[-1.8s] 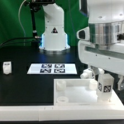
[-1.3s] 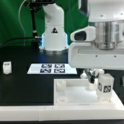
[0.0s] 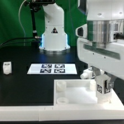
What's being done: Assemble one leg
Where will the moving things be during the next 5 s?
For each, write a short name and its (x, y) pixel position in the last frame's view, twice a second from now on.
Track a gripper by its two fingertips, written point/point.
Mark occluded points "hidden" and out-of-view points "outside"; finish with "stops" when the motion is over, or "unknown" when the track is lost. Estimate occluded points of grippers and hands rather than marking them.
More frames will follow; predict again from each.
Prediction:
gripper: (102, 83)/(108, 87) (101, 82)/(110, 89) (97, 84)/(121, 88) (95, 86)/(116, 87) (100, 86)/(111, 88) (103, 85)/(106, 90) (103, 85)/(109, 91) (102, 84)/(121, 90) (90, 88)/(115, 89) (97, 88)/(108, 89) (101, 87)/(107, 91)

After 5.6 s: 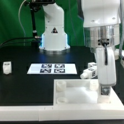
gripper: (106, 87)/(107, 91) (105, 86)/outside (99, 87)/outside (95, 89)/(117, 88) (98, 88)/(113, 90) (101, 86)/(111, 91) (104, 86)/(106, 91) (97, 86)/(115, 93) (95, 87)/(117, 91) (97, 86)/(122, 86) (93, 90)/(114, 87)

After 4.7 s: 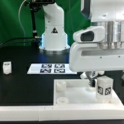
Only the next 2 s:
white table leg with tags: (104, 90) (103, 90) (102, 90) (100, 90) (94, 90)
white square tabletop: (84, 94) (83, 94) (82, 94) (80, 93) (75, 92)
gripper: (96, 87)/(120, 86) (92, 90)/(113, 87) (97, 89)/(108, 88) (99, 88)/(110, 89) (88, 87)/(98, 90)

